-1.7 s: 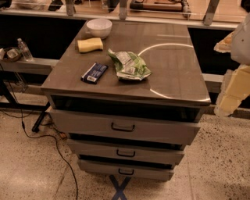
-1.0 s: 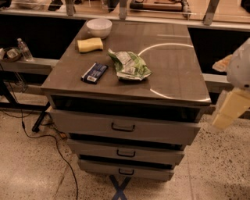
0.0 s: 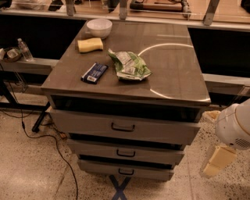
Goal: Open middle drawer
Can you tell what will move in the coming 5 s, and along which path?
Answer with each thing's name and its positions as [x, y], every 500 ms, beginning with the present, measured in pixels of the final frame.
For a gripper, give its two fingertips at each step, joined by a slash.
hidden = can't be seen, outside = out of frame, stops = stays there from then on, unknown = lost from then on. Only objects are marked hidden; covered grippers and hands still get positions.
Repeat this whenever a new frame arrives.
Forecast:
robot gripper: [204, 114]/[203, 175] [198, 120]/[198, 182] [189, 136]/[189, 197] [177, 147]/[178, 198] [171, 152]/[171, 198] [168, 154]/[166, 198] [167, 155]/[160, 198] [164, 155]/[154, 198] [160, 152]/[148, 193] [156, 144]/[143, 181] [152, 142]/[140, 176]

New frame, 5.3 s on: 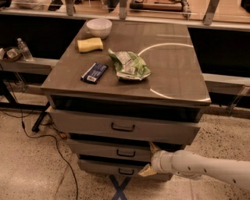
gray drawer with black handle: [125, 150] [124, 154] [124, 157] [124, 158] stops
robot gripper: [150, 142]/[139, 174] [148, 152]/[142, 168] [146, 159]/[143, 169] [146, 164]/[143, 173] [145, 165]/[142, 174] [145, 162]/[141, 176] [144, 155]/[138, 180] [151, 144]/[143, 178] [152, 149]/[150, 156] [152, 152]/[151, 156] [150, 155]/[149, 158]

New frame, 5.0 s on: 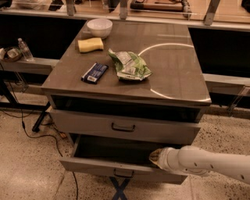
gray drawer with black handle: [124, 159] [123, 162] [122, 167] [122, 171] [121, 174] stops
robot gripper: [150, 155]/[149, 158] [152, 164]/[151, 167] [157, 175]/[156, 178] [162, 185]/[161, 188] [163, 192]/[163, 195] [165, 196]/[164, 198] [166, 195]/[166, 198] [169, 184]/[168, 187] [178, 175]/[177, 179] [183, 175]/[183, 179] [197, 163]/[196, 167]

